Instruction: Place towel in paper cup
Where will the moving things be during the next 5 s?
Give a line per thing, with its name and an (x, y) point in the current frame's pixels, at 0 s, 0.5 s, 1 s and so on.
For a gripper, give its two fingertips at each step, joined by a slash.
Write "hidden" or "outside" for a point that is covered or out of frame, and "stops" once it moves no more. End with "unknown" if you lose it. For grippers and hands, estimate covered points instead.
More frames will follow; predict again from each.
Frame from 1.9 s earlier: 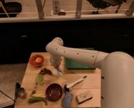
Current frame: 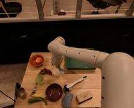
light blue towel: (59, 68) (59, 68) (59, 68) (58, 69) (58, 69) (57, 70) (58, 70) (57, 70) stops
robot's right gripper: (58, 68)/(57, 69) (59, 68)/(57, 69) (59, 68)/(58, 69) (58, 68)/(57, 69) (58, 68)/(56, 70) (61, 67)/(51, 72) (62, 66)/(50, 73) (62, 65)/(50, 72) (62, 65)/(49, 71) stops

